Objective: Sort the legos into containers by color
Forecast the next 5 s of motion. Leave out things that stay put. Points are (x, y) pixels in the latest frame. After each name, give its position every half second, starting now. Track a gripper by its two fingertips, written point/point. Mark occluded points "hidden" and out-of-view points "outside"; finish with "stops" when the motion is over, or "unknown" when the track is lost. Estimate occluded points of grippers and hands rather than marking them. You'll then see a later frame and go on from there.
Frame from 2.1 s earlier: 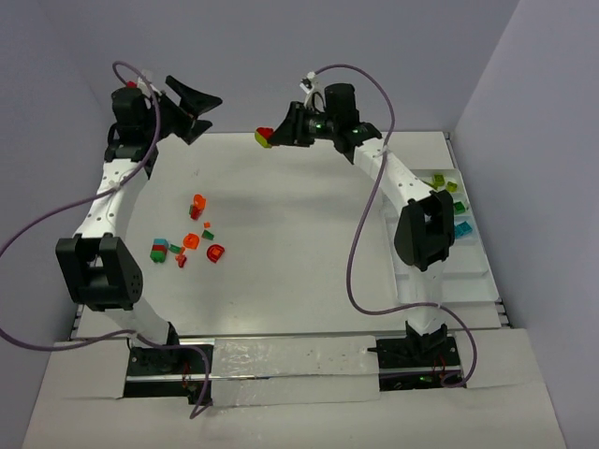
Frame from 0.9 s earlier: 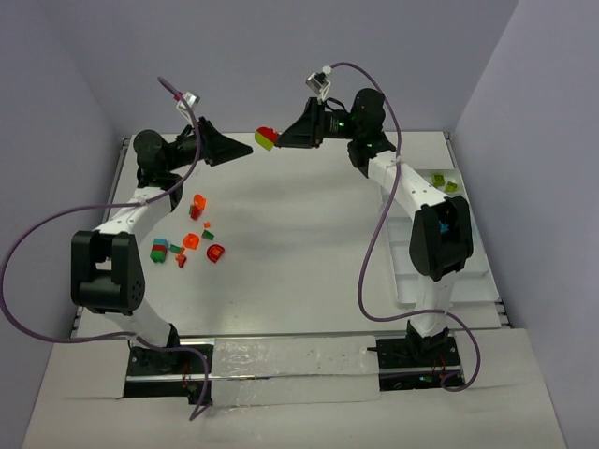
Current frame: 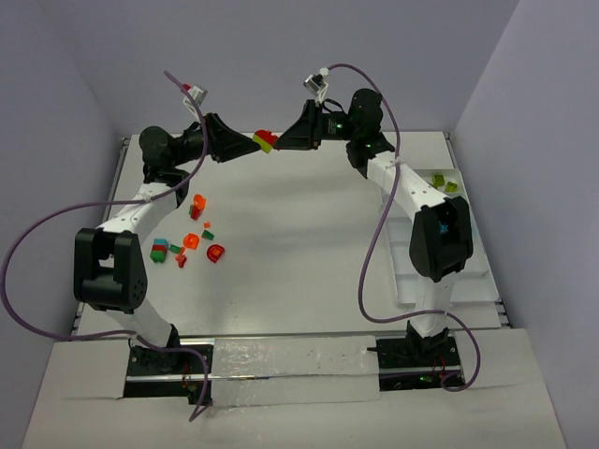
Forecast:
red rounded lego: (267, 138) (267, 138) (305, 110) (418, 150) (444, 238) (460, 258) (472, 255) (472, 255) (470, 259) (468, 262) hidden
lime green lego: (262, 144) (263, 145) (262, 162) (258, 163) (257, 166) (256, 162) (256, 160) (256, 160) (269, 162) (283, 163) (290, 157)
robot's left gripper: (260, 143)/(259, 144) (261, 145)/(261, 145) (259, 164)/(261, 165) (253, 162)/(258, 164) (252, 165)/(258, 168) (251, 160)/(257, 163) (251, 160)/(257, 162) (251, 160)/(257, 162) (253, 159)/(259, 162) (279, 165)/(280, 170) (288, 156)/(288, 156)
robot's right gripper: (272, 145)/(272, 145) (274, 143)/(274, 144) (308, 109)/(310, 109) (423, 153)/(432, 152) (448, 246)/(456, 242) (462, 262)/(472, 260) (472, 259)/(483, 259) (471, 260)/(482, 260) (468, 240)/(491, 240) (362, 187)/(374, 179) (310, 174)/(316, 162)

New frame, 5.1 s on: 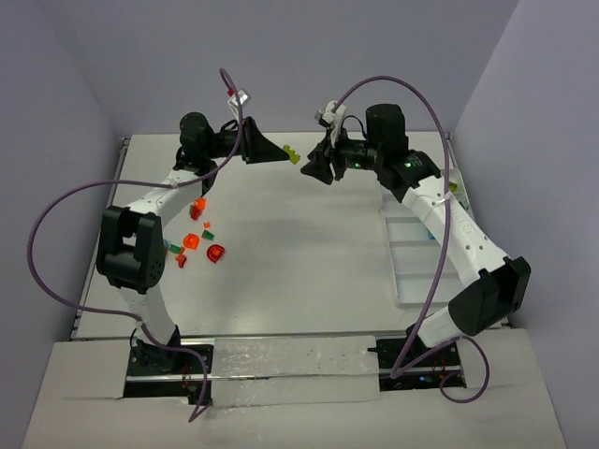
lime green lego: (291, 154) (291, 153) (290, 152) (294, 158) (299, 166) hidden (419, 186) (414, 182) (411, 183) stops
robot's left gripper: (289, 155)/(289, 154) (290, 155)/(290, 155) (290, 155)/(290, 155) (291, 155)/(291, 155) (283, 146)/(282, 148) (257, 141)/(274, 147) (236, 151)/(257, 154) (218, 155)/(241, 157) (208, 158)/(231, 158) (203, 164)/(226, 162) (182, 166)/(204, 165)
robot's right gripper: (301, 169)/(307, 157) (291, 163)/(296, 152) (285, 164)/(293, 149) (285, 162)/(291, 149) (312, 176)/(317, 168) (422, 190)/(430, 187) (412, 183)/(419, 182) (408, 180)/(415, 179) (404, 181)/(411, 180) (404, 184)/(414, 182) (400, 183)/(420, 178)

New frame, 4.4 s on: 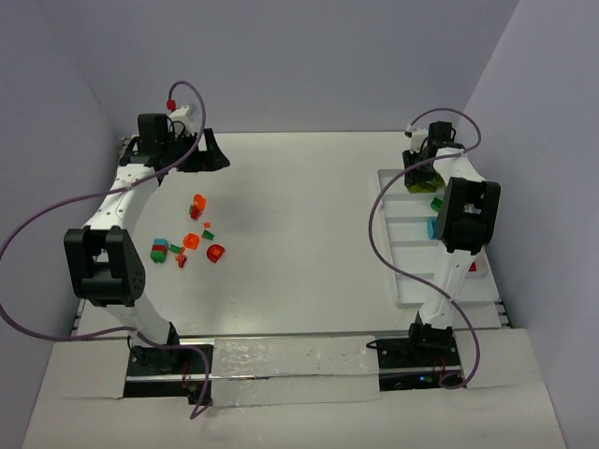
cyan lego brick: (160, 243) (160, 243) (160, 243) (161, 243) (162, 243) (162, 243) (160, 243) (158, 242) (159, 239) (164, 224) (228, 191)
red square lego brick: (159, 249) (159, 249) (159, 249) (159, 249) (160, 249) (160, 249) (158, 248) (157, 247) (158, 244) (162, 230) (226, 197)
green lego brick: (158, 256) (158, 256) (158, 256) (158, 256) (158, 256) (158, 256) (157, 255) (156, 254) (157, 250) (160, 236) (223, 203)
robot's left gripper: (205, 163)/(228, 162) (186, 165)/(210, 163) (148, 198)/(167, 200) (146, 261)/(165, 260) (146, 251)/(163, 250) (149, 248)/(163, 246) (148, 246)/(164, 245) (149, 247)/(162, 246) (149, 250)/(162, 249) (156, 233)/(166, 234) (231, 187)/(235, 195)
robot's right gripper: (405, 184)/(412, 182) (401, 184)/(418, 180) (392, 153)/(419, 143) (371, 170)/(397, 158) (370, 171)/(396, 159) (370, 171)/(397, 160) (370, 172)/(396, 160) (369, 172)/(396, 160) (369, 172)/(395, 160) (357, 172)/(381, 160) (317, 165)/(333, 150)

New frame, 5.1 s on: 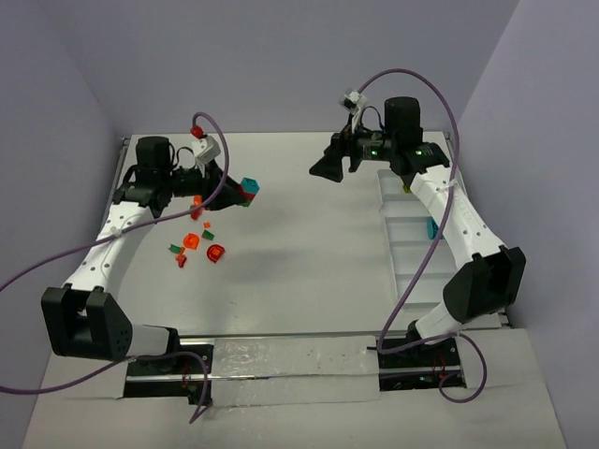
cyan lego brick: (250, 186) (270, 179) (271, 177) (272, 176) (273, 175) (311, 152) (355, 174) (399, 208) (423, 229) stops
red square lego brick: (247, 193) (267, 186) (268, 185) (269, 185) (269, 184) (265, 190) (262, 186) (260, 179) (260, 175) (261, 171) (267, 142)
green lego brick: (244, 199) (264, 193) (265, 192) (266, 192) (267, 191) (262, 196) (259, 192) (257, 185) (257, 181) (259, 178) (267, 151)
robot's left gripper: (243, 189)/(247, 197) (264, 182)/(265, 191) (267, 180)/(267, 190) (268, 181)/(268, 190) (268, 180)/(268, 190) (263, 187)/(264, 196) (259, 180)/(263, 188) (257, 174)/(263, 179) (254, 174)/(260, 178) (256, 172)/(262, 175) (268, 133)/(270, 133)
robot's right gripper: (309, 170)/(322, 153) (275, 184)/(280, 162) (271, 186)/(272, 164) (269, 183)/(270, 170) (271, 182)/(271, 173) (298, 154)/(301, 147) (400, 202)/(408, 198) (419, 224)/(429, 221) (418, 227)/(427, 224) (413, 223)/(432, 218) (327, 156)/(343, 144)

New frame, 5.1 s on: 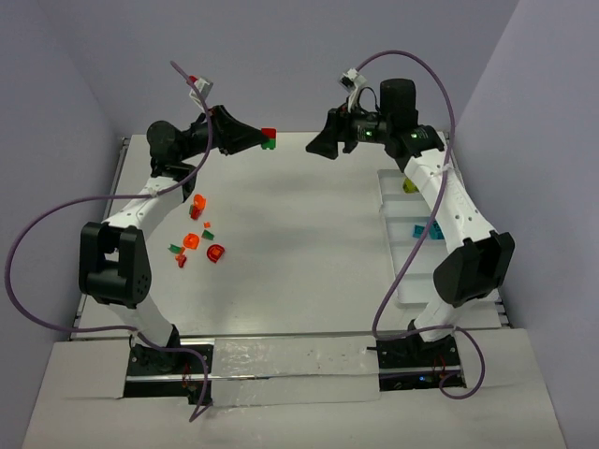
red square lego brick: (269, 134) (267, 134) (267, 134) (267, 135) (268, 137) (273, 150) (273, 164) stops
green lego brick: (269, 143) (267, 145) (267, 145) (267, 145) (268, 147) (273, 160) (275, 173) stops
robot's left gripper: (267, 134)/(267, 135) (267, 134)/(265, 137) (266, 134)/(265, 138) (267, 134)/(265, 138) (267, 134)/(265, 139) (259, 142)/(259, 154) (267, 154)/(268, 172) (272, 158)/(271, 179) (273, 159)/(272, 176) stops
robot's right gripper: (306, 148)/(319, 137) (275, 148)/(282, 138) (270, 147)/(276, 135) (266, 147)/(269, 138) (265, 148)/(267, 142) (275, 162)/(277, 154) (275, 176)/(277, 165) stops

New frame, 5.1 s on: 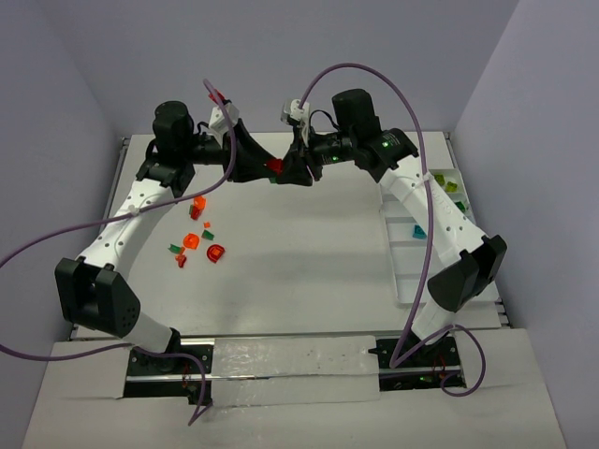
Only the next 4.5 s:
red square lego brick: (273, 166) (271, 153) (268, 149) (265, 154) (264, 157) (263, 163) (270, 167) (280, 179) (291, 185) (295, 184)
green lego brick: (276, 177) (289, 191) (330, 194) (387, 198) (422, 205) (427, 206) (424, 210) stops
robot's left gripper: (277, 162)/(277, 172) (277, 149)/(277, 158) (268, 144)/(271, 151) (263, 157)/(269, 161) (260, 155)/(268, 158) (257, 160)/(265, 163) (268, 164)/(273, 168) (280, 167)/(285, 178) (295, 181)/(298, 193) (299, 178)/(303, 190)
robot's right gripper: (275, 180)/(277, 169) (284, 198)/(286, 188) (339, 196)/(344, 188) (399, 202)/(408, 198) (419, 209)/(429, 208) (424, 205)/(434, 204) (416, 184)/(438, 182) (323, 164)/(334, 156) (304, 178)/(309, 171) (297, 186)/(300, 180)

